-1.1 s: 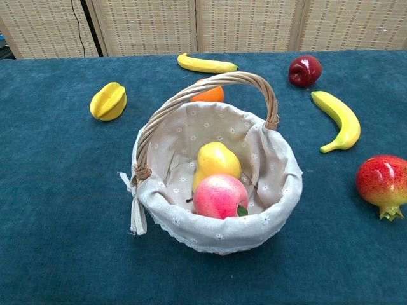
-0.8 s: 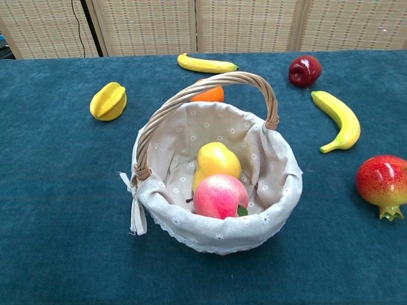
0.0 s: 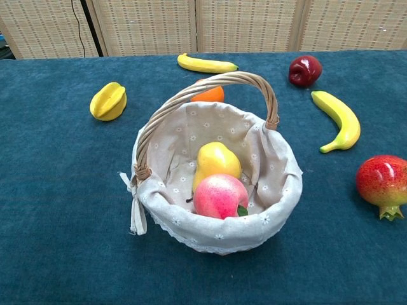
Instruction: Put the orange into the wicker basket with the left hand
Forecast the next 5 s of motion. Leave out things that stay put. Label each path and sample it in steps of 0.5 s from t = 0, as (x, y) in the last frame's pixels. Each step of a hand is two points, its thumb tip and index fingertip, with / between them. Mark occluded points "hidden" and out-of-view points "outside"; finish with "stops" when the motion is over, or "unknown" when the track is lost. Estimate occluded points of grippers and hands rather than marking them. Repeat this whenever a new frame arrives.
orange: (207, 95) (207, 95) (207, 95) (207, 95) (207, 95) (207, 95) (205, 84) (201, 63) (194, 17) hidden (220, 30)
left robot hand: outside outside (47, 86)/(62, 34) (110, 94)/(134, 42) (158, 101)/(186, 55) (180, 105)/(207, 72) (186, 93)/(208, 69) (188, 70)/(203, 45) (177, 25)/(192, 6) outside (195, 39)/(219, 0)

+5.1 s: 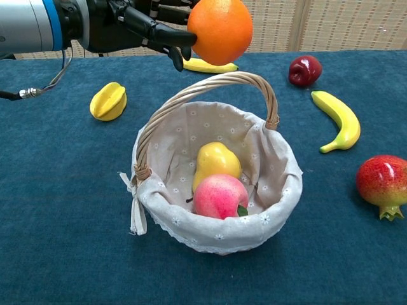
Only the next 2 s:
orange: (220, 30) (239, 70) (203, 172) stops
cloth-lined wicker basket: (216, 170) (226, 175) (234, 172) stops
yellow pear: (216, 168) (227, 165) (249, 167) stops
pink peach: (221, 200) (226, 205) (244, 207) stops
left robot hand: (195, 39)/(219, 0) (210, 79)/(234, 43) (179, 99)/(225, 49) (97, 67)/(107, 1) outside

